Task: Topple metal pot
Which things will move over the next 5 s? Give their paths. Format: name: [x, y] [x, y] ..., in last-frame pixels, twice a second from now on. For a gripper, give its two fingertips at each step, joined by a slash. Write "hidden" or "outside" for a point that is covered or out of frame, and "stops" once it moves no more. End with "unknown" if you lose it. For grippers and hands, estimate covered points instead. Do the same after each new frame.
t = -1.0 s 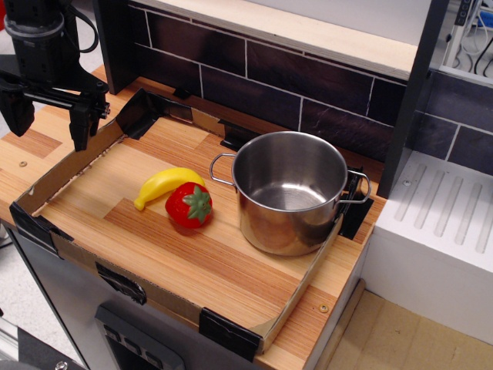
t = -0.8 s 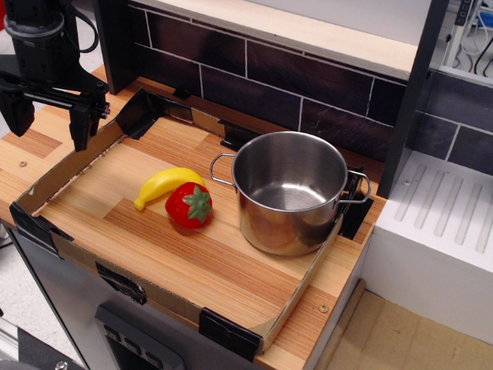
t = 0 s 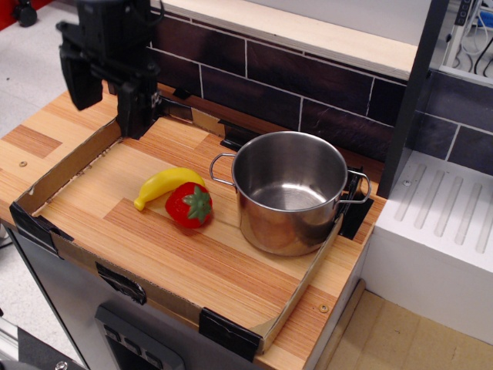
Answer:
metal pot: [288, 193] [288, 193] [288, 193] [288, 192] [290, 190] [298, 182] [290, 178] [263, 191] [244, 228] [240, 237] [242, 245]
black robot gripper: [83, 108]/[135, 137] [174, 95]/[214, 127] [242, 102]/[276, 143] [253, 131]/[282, 162] [264, 143]/[276, 156] [257, 142]/[264, 150] [245, 140]/[252, 148] [219, 148]/[227, 157] [210, 183]/[216, 191] [197, 188]/[209, 204] [177, 183]/[210, 231]

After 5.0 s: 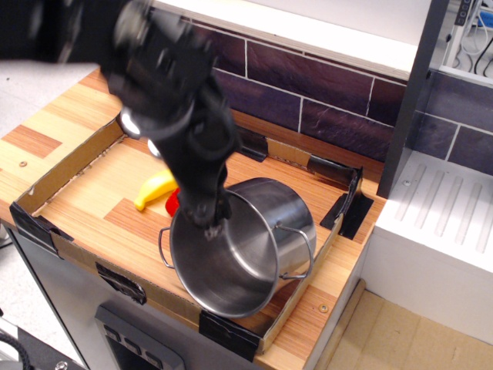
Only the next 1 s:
metal pot: [242, 245] [232, 241] [216, 233]
black robot gripper: [177, 183]/[210, 231] [154, 152]/[182, 204] [136, 85]/[166, 121]

